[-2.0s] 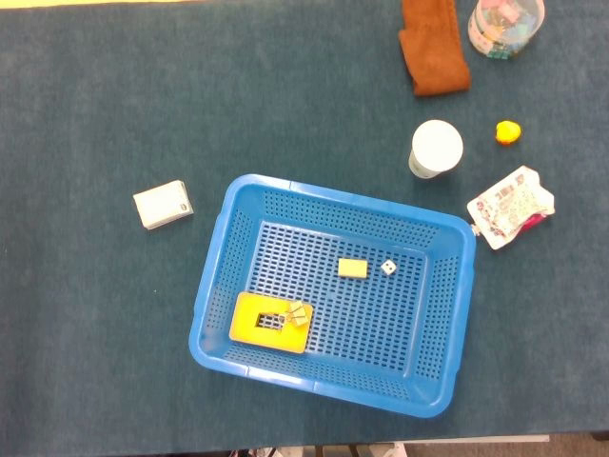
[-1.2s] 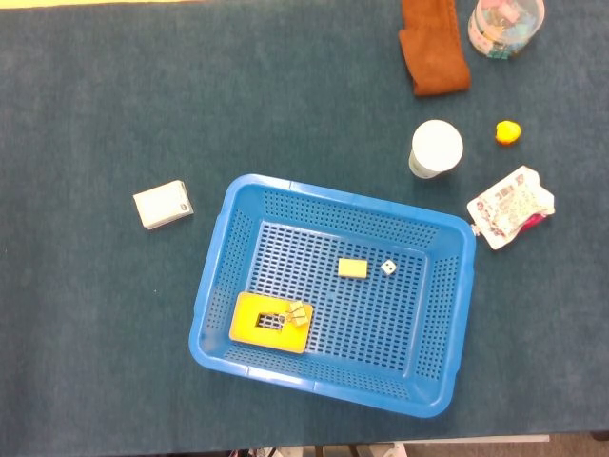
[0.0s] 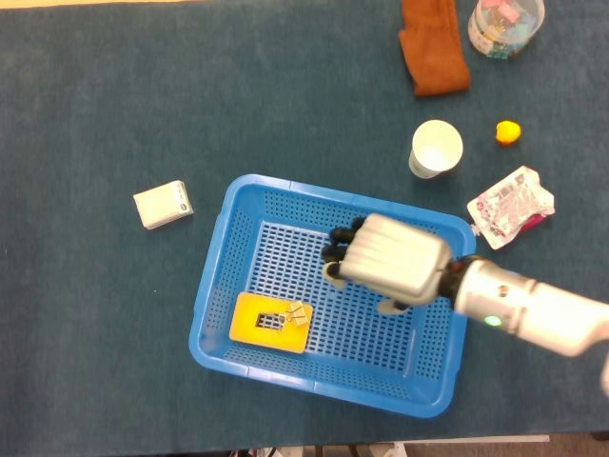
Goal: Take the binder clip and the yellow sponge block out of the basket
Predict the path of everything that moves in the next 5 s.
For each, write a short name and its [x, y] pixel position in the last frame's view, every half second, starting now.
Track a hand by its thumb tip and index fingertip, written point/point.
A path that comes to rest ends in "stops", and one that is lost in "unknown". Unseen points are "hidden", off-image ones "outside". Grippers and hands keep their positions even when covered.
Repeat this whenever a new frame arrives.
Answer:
gold binder clip: [295, 314] [295, 314] [295, 314] [295, 314] [291, 313] hidden hidden hidden hidden [345, 238] [387, 174]
five-fingered robot hand: [381, 307]/[339, 284] [345, 324]/[297, 302] [315, 318]/[273, 297] [301, 318]/[263, 301] [298, 317]/[266, 304] [294, 312]/[274, 304] [294, 309]/[276, 300] [297, 305]/[280, 295] [308, 292]/[290, 281] [351, 246]/[332, 230] [391, 185]/[372, 162]

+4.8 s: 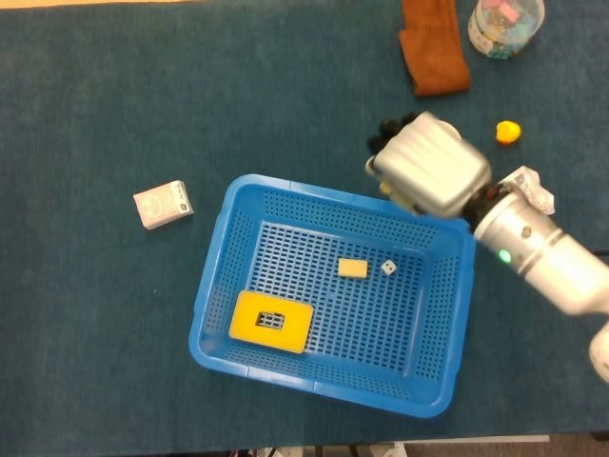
gold binder clip: [389, 185] [384, 157] [343, 156] [286, 178] stops
five-fingered robot hand: [394, 196]/[375, 174] [386, 168]/[368, 144] [405, 158]/[346, 77] [411, 185]/[351, 114] [382, 275]/[345, 246] [363, 298]/[293, 251] [369, 302]/[297, 250] [375, 305]/[303, 250] [377, 311]/[307, 256] [364, 324]/[296, 279] [359, 303]/[312, 276]

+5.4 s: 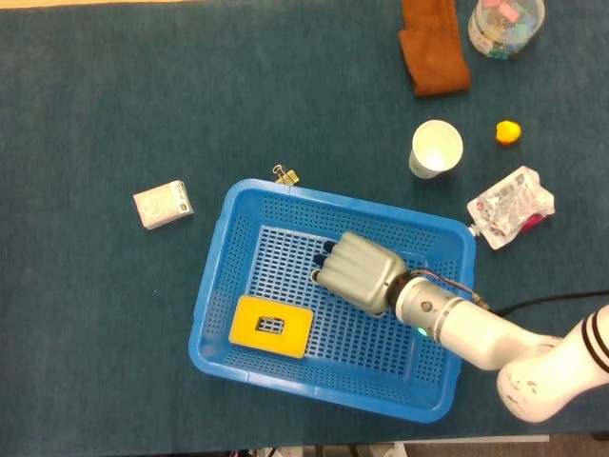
small yellow sponge block: hidden [351, 276] [352, 276] [345, 292] [332, 315] stops
blue plastic basket: [333, 300] [333, 300] [333, 300] [331, 308] [326, 323] stops
yellow foam pad with rectangular hole: [271, 327] [271, 327] [271, 327] [269, 334] [265, 348] stops
five-fingered robot hand: [366, 306]/[317, 280] [383, 302]/[334, 269] [395, 300]/[345, 265] [390, 318]/[339, 283] [373, 338]/[324, 305] [359, 320]/[313, 299] [349, 319]/[309, 304] [343, 320]/[305, 306] [339, 321]/[304, 308] [339, 321]/[307, 309] [339, 321]/[309, 309]

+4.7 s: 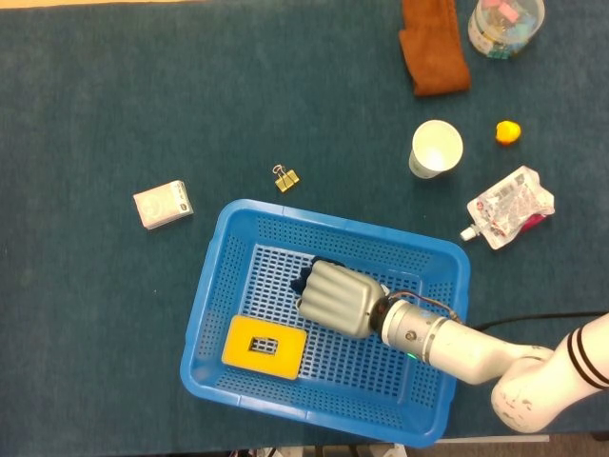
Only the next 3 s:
small yellow sponge block: [331, 315] [331, 315] [326, 305] [350, 242] [390, 186] [418, 181] [434, 181]
five-fingered robot hand: [339, 321]/[308, 309] [339, 321]/[310, 309] [335, 311]/[304, 298] [363, 246]/[333, 222] [406, 190]/[377, 159] [452, 165]/[405, 104] outside

